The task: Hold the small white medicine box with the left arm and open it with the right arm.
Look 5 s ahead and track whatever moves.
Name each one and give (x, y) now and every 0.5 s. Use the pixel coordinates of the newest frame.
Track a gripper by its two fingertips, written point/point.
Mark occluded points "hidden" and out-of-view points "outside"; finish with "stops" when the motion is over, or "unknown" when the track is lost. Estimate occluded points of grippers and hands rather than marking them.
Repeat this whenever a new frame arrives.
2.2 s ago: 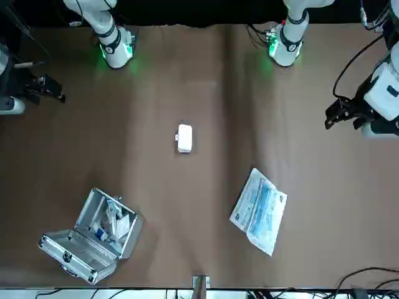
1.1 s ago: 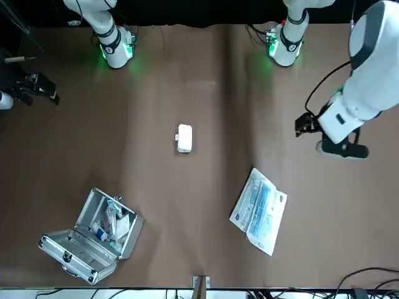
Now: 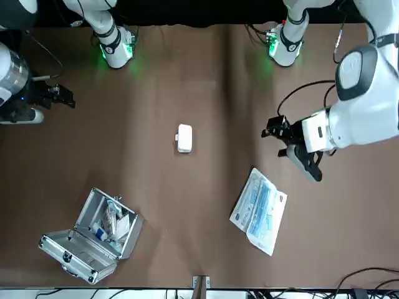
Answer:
left gripper: (74, 103)/(74, 106) (93, 114)/(93, 117) (102, 121)/(102, 124) (112, 127)/(112, 130) (121, 133)/(121, 135) (132, 137)/(132, 139) (140, 140)/(140, 141) (146, 141)/(146, 143) (153, 141)/(153, 143) (160, 141)/(160, 143) (164, 140)/(164, 142)
right gripper: (262, 135)/(279, 154) (253, 142)/(263, 166) (245, 147)/(249, 173) (240, 148)/(238, 175) (236, 149)/(228, 177) (226, 147)/(217, 174) (213, 146)/(206, 170) (205, 145)/(199, 168) (201, 143)/(194, 165) (197, 142)/(190, 162) (193, 141)/(188, 159)

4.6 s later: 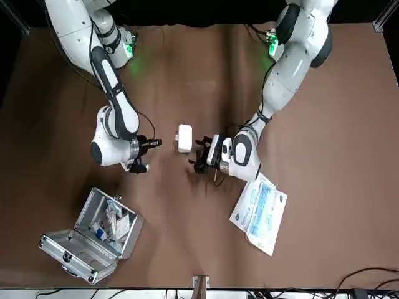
left gripper: (161, 141)/(161, 143) (165, 140)/(165, 142) (168, 139)/(168, 141) (170, 138)/(170, 140) (173, 138)/(173, 140) (176, 137)/(176, 139) (178, 136)/(178, 138) (178, 134)/(178, 136) (179, 133)/(179, 135) (180, 132)/(180, 133) (182, 131)/(182, 132)
right gripper: (196, 141)/(189, 161) (192, 141)/(187, 158) (189, 141)/(186, 154) (188, 145)/(187, 153) stops

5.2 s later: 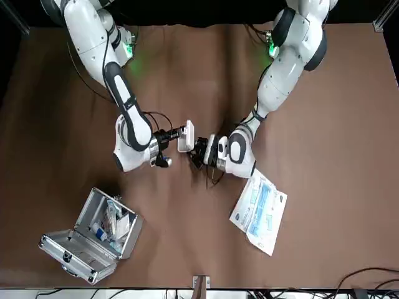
left gripper: (183, 130)/(183, 132) (185, 131)/(185, 133) (185, 131)/(185, 133) (187, 132)/(187, 134) (194, 130)/(194, 132) (200, 130)/(200, 131) (203, 131)/(203, 133) (203, 134)/(203, 136) (203, 138)/(203, 140) (187, 141)/(187, 144) (160, 144)/(160, 147)
right gripper: (188, 146)/(187, 153) (188, 146)/(187, 153) (189, 146)/(187, 153) (195, 146)/(191, 161) (206, 148)/(200, 169) (216, 152)/(211, 175) (226, 158)/(223, 183) (235, 164)/(237, 187) (246, 170)/(253, 188) (261, 169)/(273, 182) (280, 163)/(294, 170)

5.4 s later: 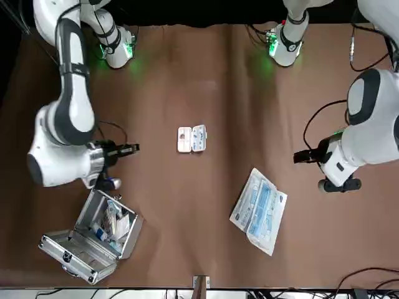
left gripper: (139, 146)/(138, 149) (125, 143)/(125, 145) (111, 139)/(111, 142) (106, 134)/(106, 137) (103, 132)/(103, 135) (93, 129)/(93, 132) (86, 134)/(86, 137) (78, 133)/(77, 135) (67, 123)/(65, 126) (52, 111)/(51, 114) (47, 109)/(45, 112)
right gripper: (294, 159)/(312, 161) (307, 147)/(327, 147) (320, 135)/(343, 134) (328, 131)/(354, 129) (329, 132)/(355, 129) (329, 132)/(356, 130) (328, 131)/(355, 130) stops

